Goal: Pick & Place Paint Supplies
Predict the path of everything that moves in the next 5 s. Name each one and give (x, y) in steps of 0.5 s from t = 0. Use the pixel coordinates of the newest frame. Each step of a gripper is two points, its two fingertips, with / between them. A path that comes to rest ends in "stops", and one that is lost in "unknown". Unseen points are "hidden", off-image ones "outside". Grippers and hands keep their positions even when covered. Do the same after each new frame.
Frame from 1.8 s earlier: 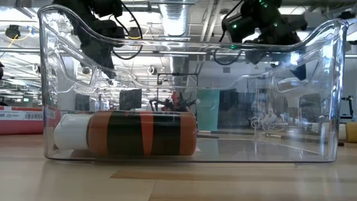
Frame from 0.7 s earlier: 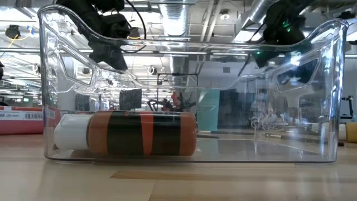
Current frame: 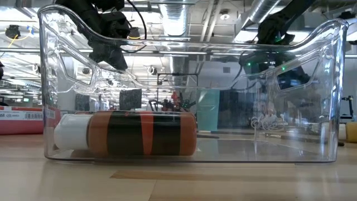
blue paint bottle: (310, 128) (310, 128) (310, 128) (310, 128) (309, 124) (302, 106) (271, 71) (228, 29) hidden hidden hidden
robot's left gripper: (125, 70)/(125, 70) (126, 70)/(126, 69) (127, 69)/(127, 69) (127, 69)/(127, 69) (127, 69)/(127, 69) (127, 69)/(127, 69) (147, 45)/(147, 44) (160, 2)/(160, 2) outside outside outside
robot's right gripper: (309, 121)/(315, 116) (321, 134)/(328, 128) (313, 136)/(321, 130) (317, 134)/(321, 131) (315, 128)/(319, 125) (275, 102)/(278, 102) (247, 69)/(251, 72) (216, 25)/(220, 31) outside outside outside

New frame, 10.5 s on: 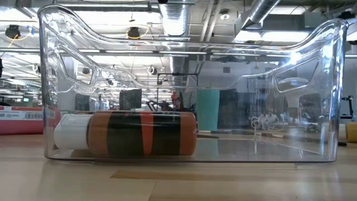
blue paint bottle: hidden hidden hidden hidden hidden hidden hidden hidden hidden (167, 10) (185, 25)
robot's left gripper: outside outside outside outside outside outside outside outside outside outside (186, 14)/(184, 9)

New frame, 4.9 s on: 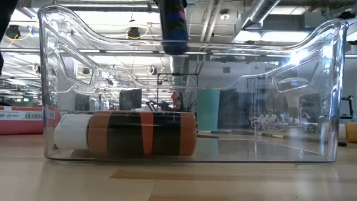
blue paint bottle: (173, 21) (233, 42) (208, 68) (212, 69) (199, 93) (193, 100) (189, 105) (189, 105) (188, 104) (183, 100) (183, 97)
clear plastic bin: (191, 97) (191, 97) (191, 97) (191, 97) (191, 97) (191, 97) (190, 98) (190, 98) (188, 98) (180, 97) (176, 97)
orange-brown paint bottle: (127, 133) (127, 133) (127, 133) (127, 133) (127, 133) (127, 133) (127, 133) (127, 133) (126, 133) (117, 133) (112, 134)
robot's left gripper: (176, 9)/(174, 5) (228, 29)/(228, 25) (207, 52)/(207, 50) (211, 58)/(212, 56) (200, 75)/(200, 74) (193, 86)/(193, 85) (192, 88)/(192, 87) (191, 88)/(191, 87) (190, 85)/(190, 84) (185, 78)/(184, 77) (186, 73)/(186, 70)

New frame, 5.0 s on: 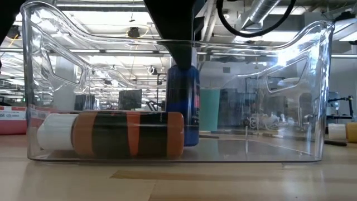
blue paint bottle: (183, 97) (191, 90) (191, 82) (181, 87) (198, 95) (190, 98) (179, 99) (180, 98) (179, 100) (176, 102) (174, 105)
clear plastic bin: (176, 97) (174, 95) (171, 95) (160, 94) (160, 94) (160, 95) (161, 95) stops
orange-brown paint bottle: (112, 134) (102, 135) (94, 135) (80, 135) (81, 135) (81, 135) (83, 135) (89, 133) stops
robot's left gripper: (186, 73)/(186, 70) (196, 60)/(195, 56) (189, 58)/(188, 53) (184, 59)/(182, 55) (201, 77)/(202, 75) (191, 82)/(191, 81) (180, 86)/(180, 85) (183, 81)/(183, 80) (174, 90)/(174, 89) (177, 89)/(177, 88) (176, 89)/(176, 88)

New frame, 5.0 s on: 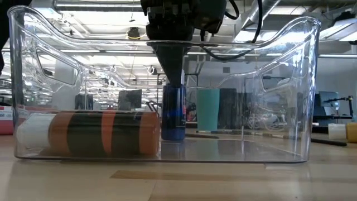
orange-brown paint bottle: (90, 133) (90, 133) (94, 133) (107, 131) stops
robot's left gripper: (176, 89)/(176, 88) (177, 88)/(177, 87) (176, 90)/(178, 84) (177, 89)/(180, 84) (176, 80)/(178, 73) (177, 42)/(187, 31) (140, 33)/(156, 25) (112, 58)/(117, 53) (96, 78)/(107, 80) (99, 66)/(107, 62) (82, 62)/(83, 62)

